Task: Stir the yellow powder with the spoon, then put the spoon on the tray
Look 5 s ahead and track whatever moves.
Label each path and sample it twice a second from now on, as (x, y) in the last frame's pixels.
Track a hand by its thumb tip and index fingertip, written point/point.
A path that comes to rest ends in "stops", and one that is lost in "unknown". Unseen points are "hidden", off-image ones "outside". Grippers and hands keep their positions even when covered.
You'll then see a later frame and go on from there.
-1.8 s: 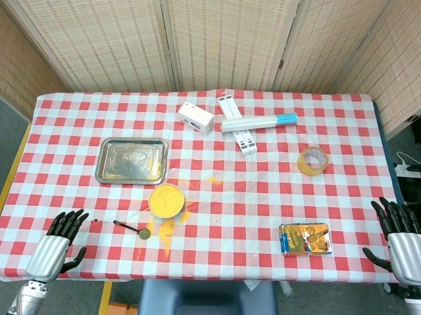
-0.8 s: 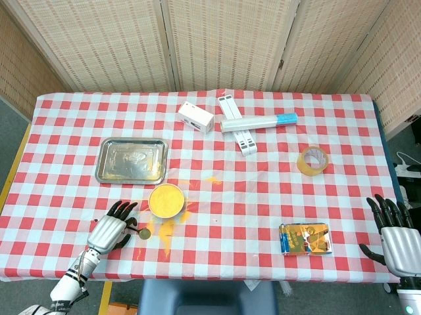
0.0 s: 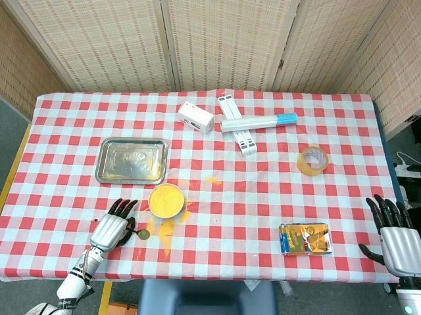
small dark-handled spoon: (132, 230) (130, 225) (138, 207) (155, 196) stops
left robot hand: (131, 232)/(133, 226) (126, 225)/(128, 220) (133, 207)/(135, 202) (151, 198)/(154, 189) (155, 196)/(160, 185) (146, 196)/(149, 184) (142, 197)/(146, 186) (140, 198)/(144, 187) (139, 196)/(143, 186) stops

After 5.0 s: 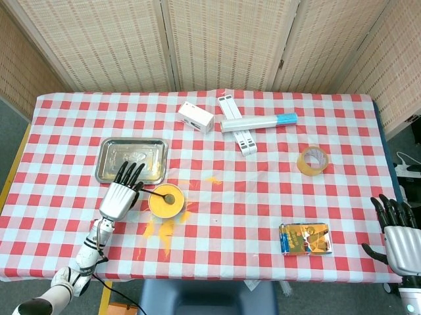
left robot hand: (138, 194)/(142, 184) (140, 195)/(144, 186) (141, 196)/(146, 189) (142, 205)/(151, 188) (140, 201)/(148, 190) (139, 198)/(145, 188) (138, 195)/(143, 185) (137, 194)/(142, 186) (137, 199)/(147, 179) (136, 197)/(142, 186) (137, 196)/(142, 186)

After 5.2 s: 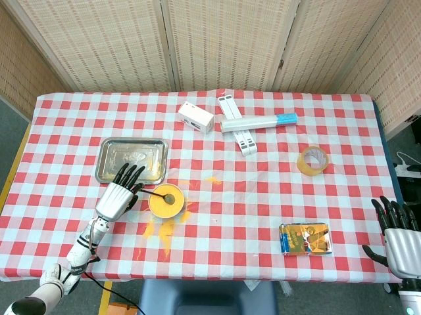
left robot hand: (137, 196)/(143, 186) (137, 196)/(141, 188) (137, 195)/(141, 188) (137, 195)/(141, 188) (139, 196)/(142, 190) (138, 197)/(140, 191) (135, 194)/(137, 188) (137, 191)/(139, 185) (143, 184)/(146, 177) (142, 188)/(144, 182) (140, 190)/(143, 183)

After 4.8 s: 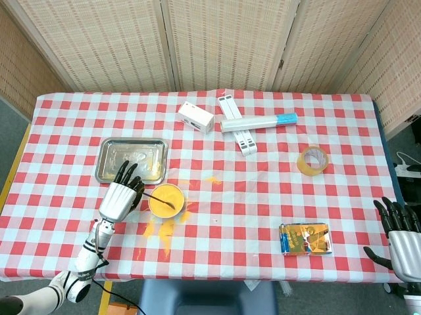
small dark-handled spoon: (158, 199) (157, 190) (156, 190) (153, 195) (155, 200) (156, 203) (155, 197) (156, 193) (156, 198) (153, 194) (153, 189)
left robot hand: (141, 194)/(143, 188) (140, 185)/(142, 178) (139, 185)/(143, 178) (136, 192)/(138, 185) (137, 195)/(139, 189) (138, 197)/(140, 191) (139, 192)/(141, 185) (140, 186)/(142, 180) (139, 192)/(141, 186) (137, 188)/(139, 181) (138, 183)/(140, 176)

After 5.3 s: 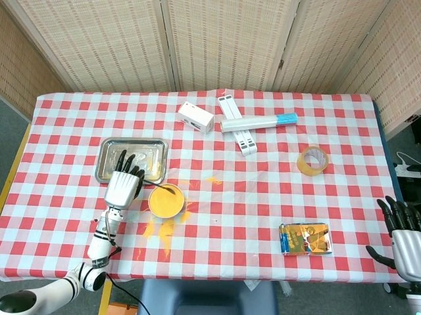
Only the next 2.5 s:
small dark-handled spoon: (159, 186) (156, 186) (153, 193) (152, 184) (146, 173) (137, 168)
left robot hand: (141, 180)/(143, 174) (139, 182)/(141, 175) (136, 188)/(137, 182) (134, 179)/(135, 173) (129, 169)/(130, 163) (121, 165)/(121, 158)

